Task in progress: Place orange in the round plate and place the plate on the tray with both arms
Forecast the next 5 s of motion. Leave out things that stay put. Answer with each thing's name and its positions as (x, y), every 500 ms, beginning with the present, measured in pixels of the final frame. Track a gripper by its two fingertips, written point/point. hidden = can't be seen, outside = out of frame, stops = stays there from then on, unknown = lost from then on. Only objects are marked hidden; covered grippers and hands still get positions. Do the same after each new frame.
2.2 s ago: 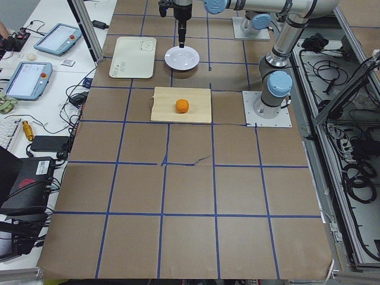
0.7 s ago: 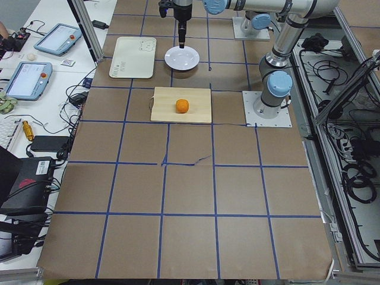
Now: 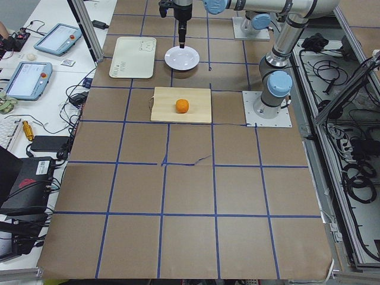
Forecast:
orange: (182, 106) (182, 106) (182, 106) (182, 106) (182, 106) (182, 105) (182, 105) (181, 105) (170, 91) (165, 71) (170, 55)
robot's left gripper: (182, 49)/(183, 38) (182, 50)/(182, 38) (180, 56)/(180, 45) (183, 88)/(181, 75) (183, 104)/(182, 91) (183, 111)/(183, 98) (184, 114)/(183, 101) (183, 112)/(182, 102) (170, 102)/(169, 92) (164, 77)/(162, 67) (173, 61)/(170, 52)

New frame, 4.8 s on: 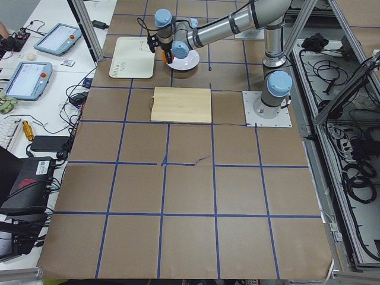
orange: (167, 56) (176, 54) (175, 56) stops
robot's left gripper: (169, 65)/(166, 56) (179, 61)/(176, 52) (182, 60)/(178, 51) (175, 60)/(171, 48) (164, 67)/(162, 56) (165, 73)/(161, 62) (167, 73)/(164, 63) (167, 71)/(164, 62) (167, 72)/(164, 62) (166, 66)/(164, 56) (169, 56)/(167, 44)
robot's right gripper: outside outside outside outside (165, 7)/(167, 2) (169, 27)/(171, 24) (179, 44)/(181, 42) (183, 49)/(185, 47) (184, 52)/(186, 51) (185, 55)/(187, 54) (184, 56)/(186, 55)

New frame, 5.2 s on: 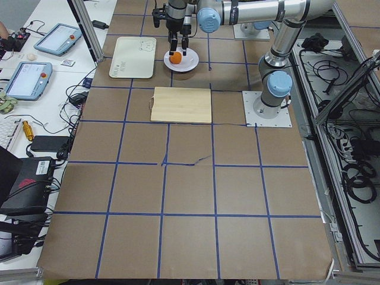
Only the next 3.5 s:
orange: (175, 58) (169, 58) (156, 54) (142, 50) (134, 51) (126, 52) stops
white round plate: (181, 59) (175, 58) (162, 53) (149, 49) (140, 51) (132, 52) stops
robot's right gripper: (184, 57)/(185, 56) (182, 55)/(182, 55) (176, 52)/(176, 52) (158, 47)/(158, 47) (142, 50)/(142, 50) (139, 49)/(140, 49) (134, 36)/(140, 34) (145, 10)/(149, 3)

